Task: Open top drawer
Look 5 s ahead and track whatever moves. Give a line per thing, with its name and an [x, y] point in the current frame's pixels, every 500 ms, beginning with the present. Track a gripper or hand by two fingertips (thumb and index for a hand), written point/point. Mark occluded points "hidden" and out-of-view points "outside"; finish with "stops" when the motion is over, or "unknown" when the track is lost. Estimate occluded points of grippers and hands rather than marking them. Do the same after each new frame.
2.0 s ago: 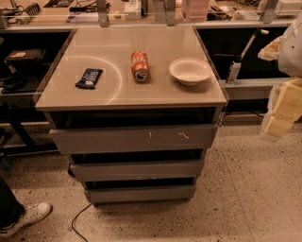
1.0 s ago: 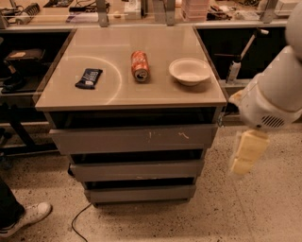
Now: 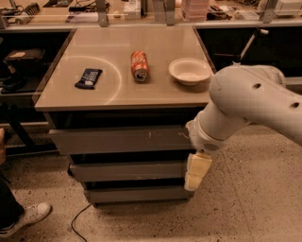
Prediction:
gray top drawer: [134, 129] [134, 129] [134, 129] [134, 129] [134, 129] [134, 129] [134, 129] [134, 129] [134, 131] [133, 135] [134, 140]
robot gripper with yellow fingers: [189, 190]/[186, 126] [177, 186]/[173, 126] [166, 179]/[161, 122] [166, 178]/[162, 122] [164, 175]/[162, 120] [161, 173]/[161, 121] [159, 172]/[159, 121] [158, 175]/[158, 124] [160, 177]/[159, 126] [167, 184]/[165, 131] [184, 199]/[178, 139]
human hand: [2, 129]/[0, 137] [4, 119]/[1, 130] outside outside outside outside [8, 163]/[1, 166] outside outside outside outside

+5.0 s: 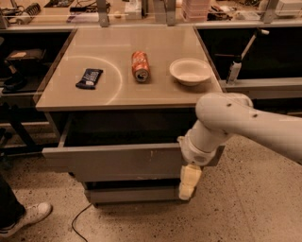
gray top drawer: [134, 140] [134, 147] [134, 150] [134, 150] [134, 150] [134, 150] [134, 150] [134, 150] [134, 152] [134, 155] [134, 157]
robot gripper with yellow fingers: [184, 199]/[178, 139] [193, 208]/[185, 149] [216, 229]/[201, 160] [223, 237]/[203, 167] [208, 220]/[191, 153] [189, 202]/[175, 141] [175, 200]/[162, 146] [179, 210]/[167, 155] [184, 215]/[173, 160] [189, 220]/[178, 164] [196, 227]/[185, 169]

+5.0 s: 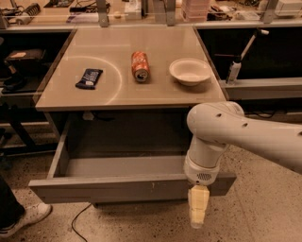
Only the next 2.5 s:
gray top drawer: [134, 157] [134, 160] [133, 163] [133, 165] [133, 166] [133, 168]
robot gripper with yellow fingers: [196, 227]/[185, 169] [202, 235]/[191, 173] [209, 240]/[197, 178] [215, 240]/[202, 183] [218, 240]/[205, 185] [223, 240]/[210, 189]

